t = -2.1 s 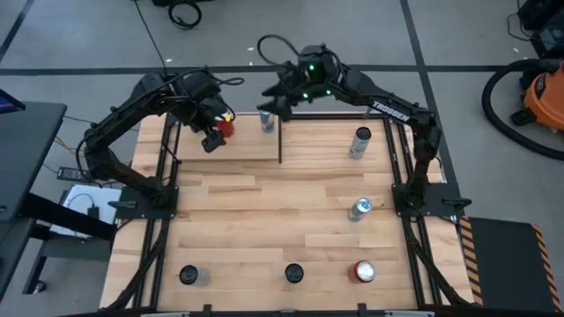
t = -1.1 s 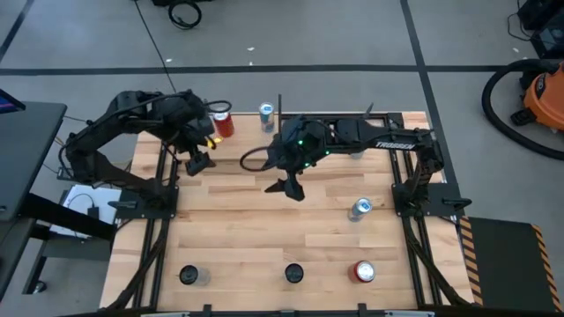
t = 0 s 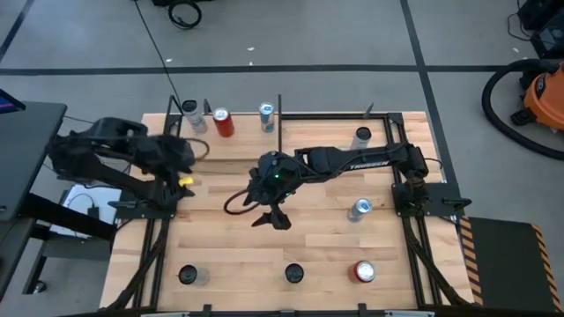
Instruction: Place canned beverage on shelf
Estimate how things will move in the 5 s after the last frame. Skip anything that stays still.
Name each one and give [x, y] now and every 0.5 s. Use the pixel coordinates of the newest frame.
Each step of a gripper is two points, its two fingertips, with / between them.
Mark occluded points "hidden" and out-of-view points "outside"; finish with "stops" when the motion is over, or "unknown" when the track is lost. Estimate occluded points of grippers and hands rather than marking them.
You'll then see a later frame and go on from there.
silver can with black top: [194, 276] [194, 276] [194, 276] [194, 276] [194, 276] [194, 276] [194, 276] [195, 276] [200, 275] [202, 272] [205, 269]
robot's left gripper: [191, 174]/[194, 196] [182, 202]/[185, 224] [174, 215]/[180, 236] [177, 229]/[181, 253] [167, 251]/[175, 275] [167, 273]/[179, 294] [177, 280]/[189, 300] [187, 275]/[199, 294] [194, 269]/[206, 289] [197, 263]/[210, 280] [204, 259]/[218, 276]
robot's right gripper: [252, 228]/[244, 208] [253, 234]/[244, 214] [254, 234]/[244, 214] [252, 234]/[242, 213] [256, 234]/[245, 214] [258, 235]/[247, 215] stops

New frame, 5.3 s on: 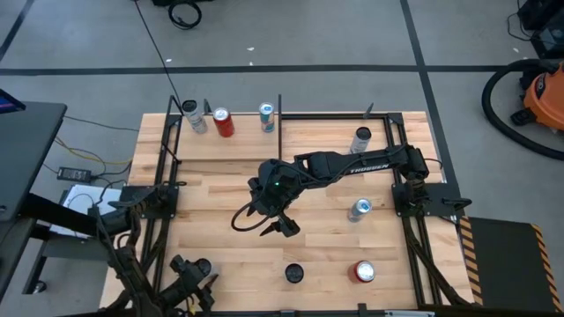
silver can with black top: [207, 268] [212, 262] [216, 244] [225, 222] [234, 211] [234, 193] [245, 177] [249, 166] [252, 161] stops
robot's left gripper: [207, 260]/[218, 273] [214, 251]/[225, 263] [215, 234]/[227, 246] [221, 209]/[234, 221] [231, 201]/[244, 213] [232, 184]/[244, 197] [246, 169]/[256, 185] [251, 159]/[259, 176] [254, 154]/[261, 170] stops
robot's right gripper: [261, 237]/[248, 218] [261, 237]/[248, 217] [263, 230]/[248, 210] [273, 232]/[255, 215] [253, 224]/[238, 204] [254, 201]/[240, 179] [250, 177]/[237, 154] [249, 159]/[239, 138] [249, 160]/[240, 140] [247, 165]/[239, 145] [246, 164]/[240, 148]

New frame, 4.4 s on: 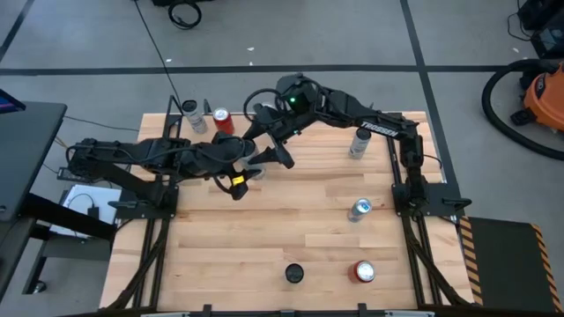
silver can with black top: [252, 159] [252, 159] [251, 156] [248, 149] [246, 142] stops
robot's left gripper: [253, 153]/[261, 170] [253, 153]/[260, 170] [254, 154]/[261, 174] [232, 146]/[239, 166] [213, 148]/[220, 168] [213, 157]/[217, 178] stops
robot's right gripper: [249, 164]/[240, 144] [246, 164]/[239, 148] [248, 165]/[241, 149] [256, 153]/[249, 136] [242, 144]/[237, 126] [238, 137]/[236, 122] stops

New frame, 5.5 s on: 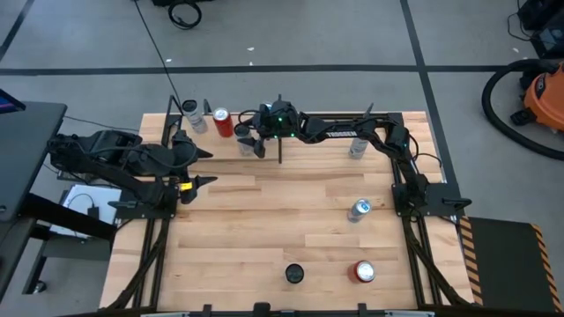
robot's right gripper: [238, 141]/[241, 125] [237, 137]/[239, 122] [240, 132]/[241, 115] [239, 118]/[246, 105] [240, 131]/[247, 116] [237, 134]/[245, 119] [235, 135]/[243, 121] [237, 137]/[244, 123] [241, 137]/[247, 122] [239, 139]/[244, 124] [235, 147]/[237, 130]

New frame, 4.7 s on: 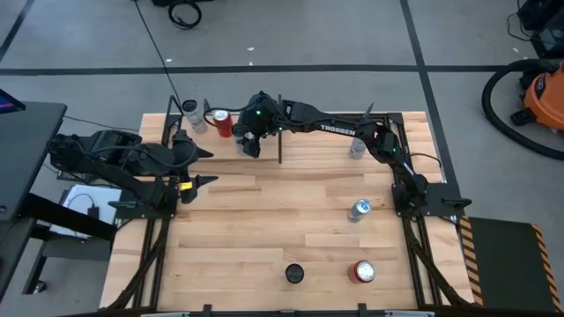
silver can with black top: [241, 139] [241, 139] [242, 137] [243, 136] [244, 134] [244, 131] [245, 129] [245, 125] [247, 122] stops
robot's right gripper: [237, 143]/[241, 127] [236, 154]/[238, 137] [233, 156]/[235, 139] [235, 156]/[238, 139] [239, 148]/[243, 132] [244, 144]/[250, 129] [236, 145]/[241, 130] [240, 142]/[245, 127] [245, 134]/[252, 120] [241, 138]/[247, 123] [242, 132]/[249, 118]

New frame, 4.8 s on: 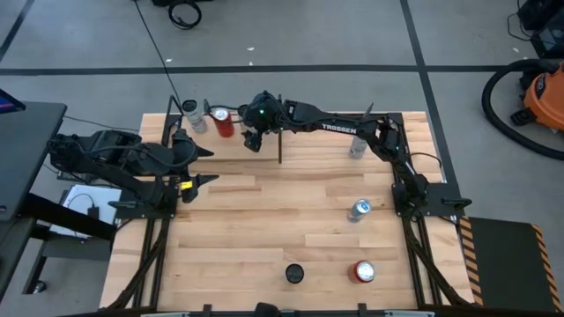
robot's right gripper: [242, 133]/[248, 119] [242, 131]/[249, 117] [257, 138]/[261, 121] [316, 150]/[325, 134] [338, 179]/[348, 163] [361, 198]/[372, 183] [362, 210]/[373, 195] [350, 182]/[364, 169] [355, 148]/[370, 138] [354, 136]/[370, 129] [355, 139]/[370, 133]

